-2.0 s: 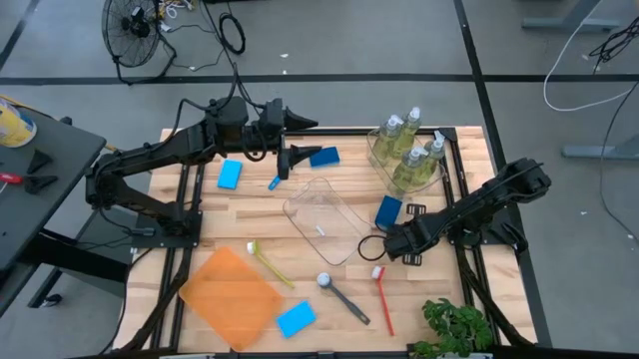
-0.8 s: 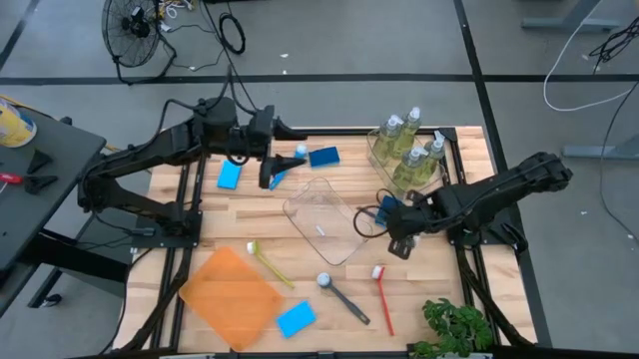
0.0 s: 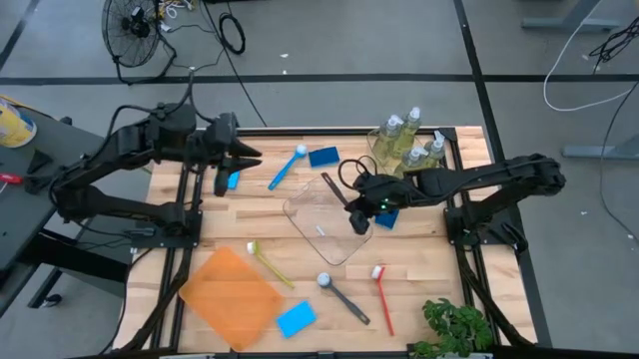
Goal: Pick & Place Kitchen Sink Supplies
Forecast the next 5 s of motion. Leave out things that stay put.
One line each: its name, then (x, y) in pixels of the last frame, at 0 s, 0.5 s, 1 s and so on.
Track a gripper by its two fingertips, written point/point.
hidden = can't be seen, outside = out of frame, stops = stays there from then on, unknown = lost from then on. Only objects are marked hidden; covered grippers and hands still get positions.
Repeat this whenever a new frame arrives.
gray dish brush: (345, 201) (337, 205) (335, 206) (333, 213) (329, 220) (323, 225) (318, 230) stops
robot's left gripper: (261, 157)/(261, 163) (233, 170)/(233, 174) (193, 172)/(193, 174) (167, 170)/(167, 173) stops
robot's right gripper: (346, 209)/(346, 208) (338, 212)/(338, 212) (335, 212)/(336, 212) (335, 215)/(336, 215) (334, 224)/(335, 223) (334, 225)/(337, 221) (327, 232)/(331, 223) (331, 224)/(332, 214) (342, 242)/(340, 231) (351, 260)/(346, 249) (380, 285)/(370, 279)

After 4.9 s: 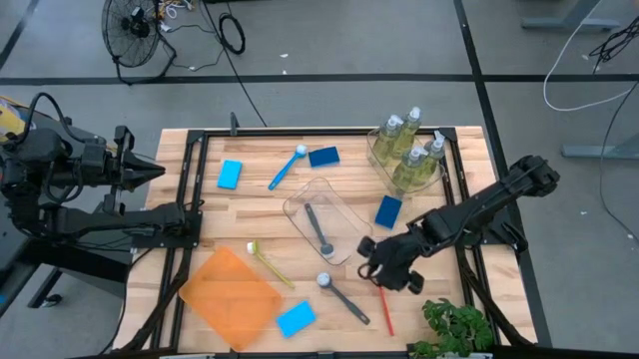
red dish brush: (383, 298) (383, 298) (383, 298) (383, 298) (386, 298) (389, 299) (384, 293) (353, 255) (333, 219) (325, 207) (324, 209)
robot's right gripper: (377, 285)/(367, 277) (391, 287)/(380, 286) (394, 298)/(384, 299) (385, 291)/(376, 293) (384, 289)/(379, 290) (383, 289)/(382, 289) (389, 289)/(387, 289) (358, 264)/(357, 262) (339, 218)/(339, 217) (331, 211)/(331, 210) (331, 215)/(331, 214)

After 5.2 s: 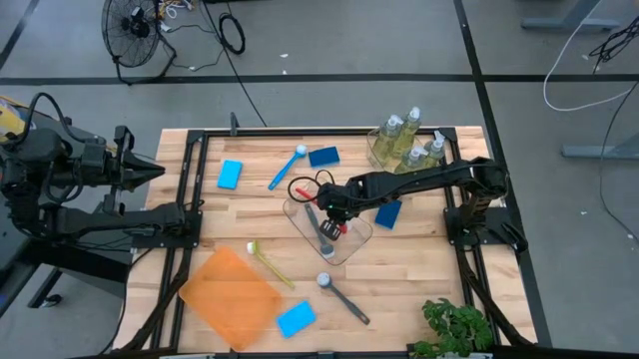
red dish brush: (324, 210) (325, 214) (325, 219) (323, 226) stops
robot's right gripper: (331, 216)/(331, 215) (330, 221)/(333, 217) (333, 221)/(335, 217) (332, 224)/(337, 216) (331, 229)/(335, 219) (333, 264)/(332, 252) (341, 297)/(338, 283) (357, 320)/(354, 306) (357, 323)/(355, 309) (343, 307)/(344, 293) (336, 301)/(339, 288)

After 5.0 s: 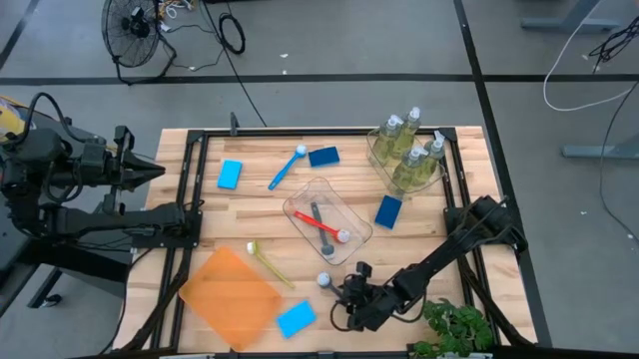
gray dish brush: (342, 298) (342, 298) (343, 298) (345, 298) (346, 299) (344, 289) (339, 259) (334, 231) (330, 213) (330, 216) (329, 219)
robot's right gripper: (336, 301)/(339, 288) (333, 296)/(336, 284) (334, 298)/(336, 289) (336, 297)/(336, 294) (338, 300)/(339, 297) (338, 301)/(338, 297) (331, 267)/(332, 264) (324, 226)/(325, 223) (323, 208)/(325, 205) (322, 212)/(323, 210) (320, 218)/(322, 216)

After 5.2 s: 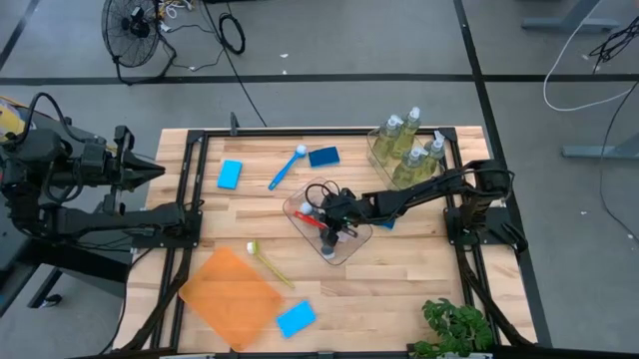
robot's right gripper: (319, 219)/(321, 216) (318, 220)/(321, 215) (317, 222)/(322, 214) (306, 221)/(311, 212) (292, 240)/(292, 229) (304, 232)/(303, 219) (341, 223)/(339, 210) (369, 215)/(368, 202) (381, 216)/(383, 201) (384, 222)/(386, 208) (391, 234)/(393, 220)

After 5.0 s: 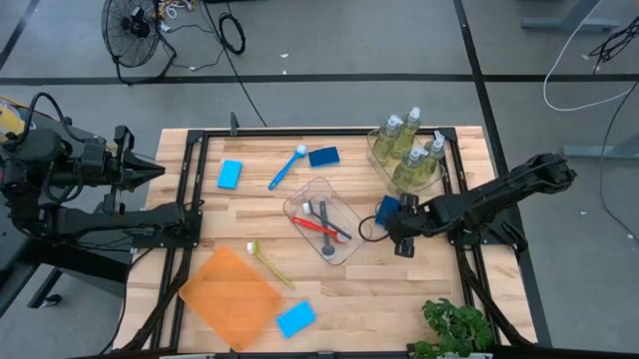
dark blue sponge: (388, 211) (388, 211) (388, 211) (388, 211) (388, 211) (388, 211) (387, 211) (383, 208) (375, 194) (356, 182) (341, 177)
robot's right gripper: (391, 234)/(393, 220) (388, 239)/(389, 224) (383, 230)/(386, 216) (382, 226)/(386, 212) (383, 227)/(386, 217) (384, 225)/(385, 222) (384, 224)/(384, 224) (379, 218)/(379, 218) (374, 204)/(374, 204) (354, 188)/(354, 188) (338, 196)/(338, 196)

